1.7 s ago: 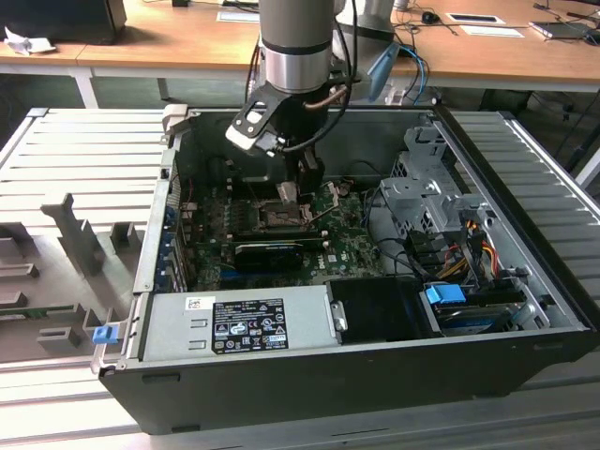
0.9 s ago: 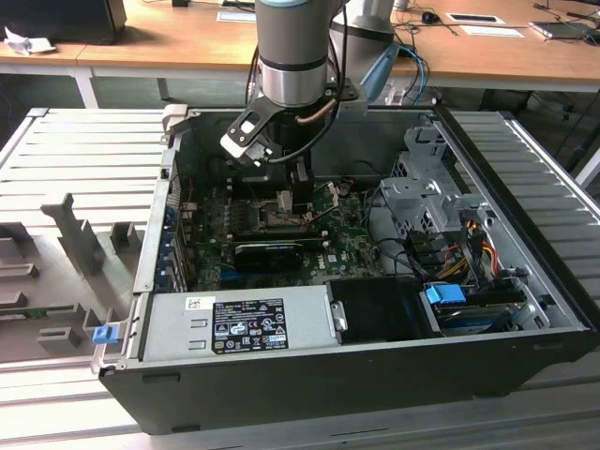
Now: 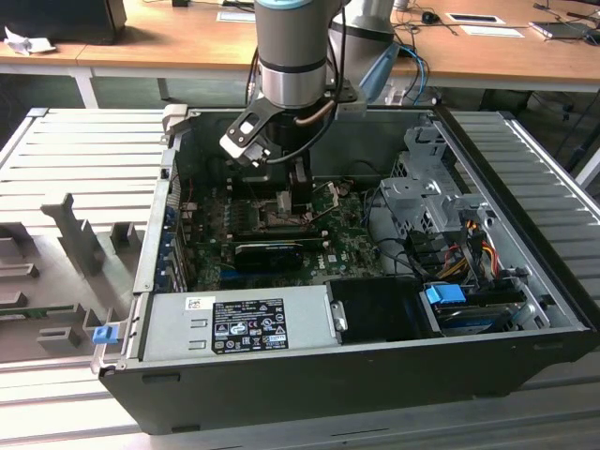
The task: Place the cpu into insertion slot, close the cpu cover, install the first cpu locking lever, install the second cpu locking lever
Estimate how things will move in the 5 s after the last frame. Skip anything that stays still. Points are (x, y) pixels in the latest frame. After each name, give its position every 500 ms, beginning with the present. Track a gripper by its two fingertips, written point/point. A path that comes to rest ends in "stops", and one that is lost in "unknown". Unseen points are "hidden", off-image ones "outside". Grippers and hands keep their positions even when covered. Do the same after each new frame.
silver CPU chip: (290, 202) (290, 202) (289, 203) (289, 203) (287, 204) (285, 205) (284, 206) (282, 207) stops
gripper: (304, 223)/(300, 203) (304, 224)/(299, 204) (304, 225)/(299, 205) (304, 225)/(299, 205) (301, 224)/(297, 204) (297, 226)/(293, 206) (297, 227)/(293, 207) (295, 228)/(291, 208) (292, 230)/(288, 210) stops

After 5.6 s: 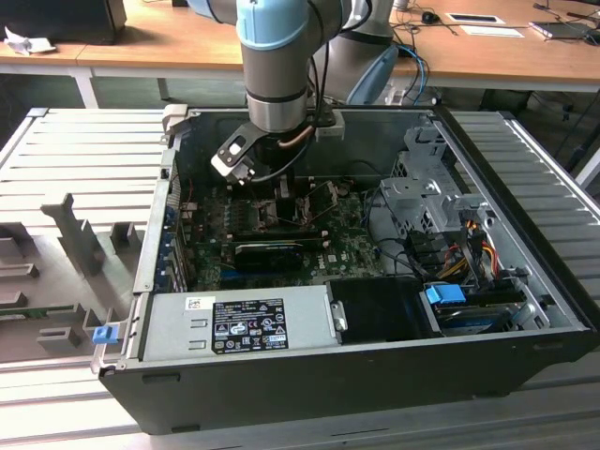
gripper: (291, 234)/(288, 215) (291, 234)/(288, 215) (291, 235)/(287, 212) (291, 232)/(287, 210) (290, 225)/(289, 218) (290, 221)/(290, 221) (290, 220)/(290, 219) (290, 219)/(290, 218) (292, 217)/(292, 217) stops

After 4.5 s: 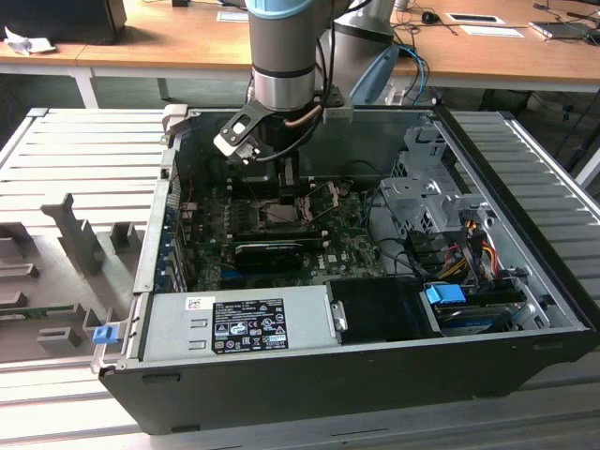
gripper: (292, 213)/(292, 213) (292, 213)/(292, 213) (292, 213)/(292, 212) (294, 212)/(294, 212) (295, 212)/(295, 212) (295, 211)/(295, 211) (296, 211)/(296, 210) (297, 210)/(297, 210) (297, 207)/(297, 207) (299, 207)/(299, 206) (303, 206)/(302, 206)

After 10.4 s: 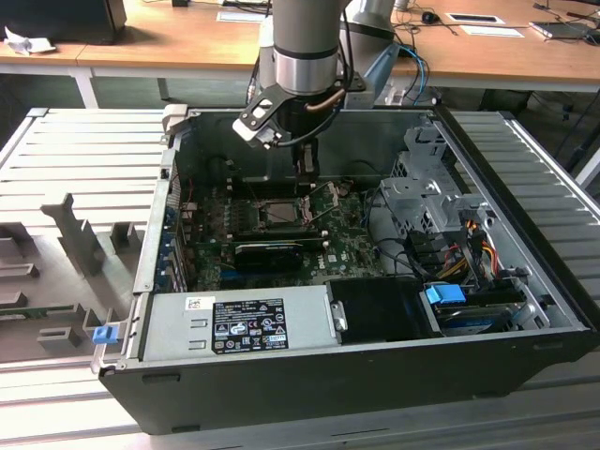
gripper: (308, 202)/(308, 202) (308, 202)/(308, 201) (308, 201)/(308, 200) (309, 199)/(309, 199) (309, 198)/(309, 198) (309, 197)/(309, 197) (309, 196)/(309, 195) (311, 193)/(311, 193) (318, 193)/(318, 192) (324, 192)/(324, 192) (328, 191)/(328, 191)

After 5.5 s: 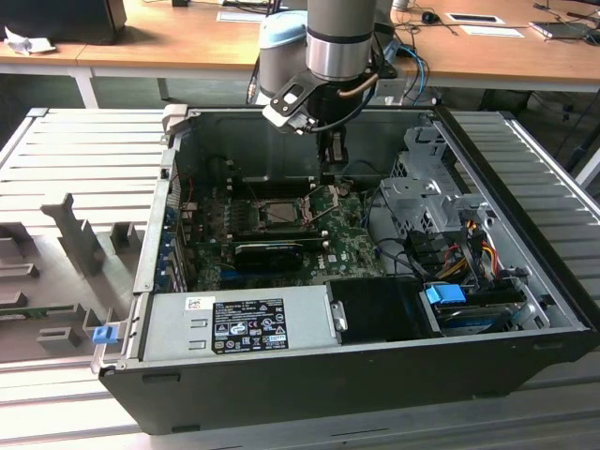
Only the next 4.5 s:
gripper: (332, 191)/(332, 191) (337, 191)/(337, 190) (341, 190)/(341, 190) (345, 190)/(345, 190) (350, 190)/(350, 190) (354, 190)/(354, 190) (353, 196)/(353, 195) (355, 198)/(355, 198) (354, 202)/(354, 201) (350, 202)/(349, 202)

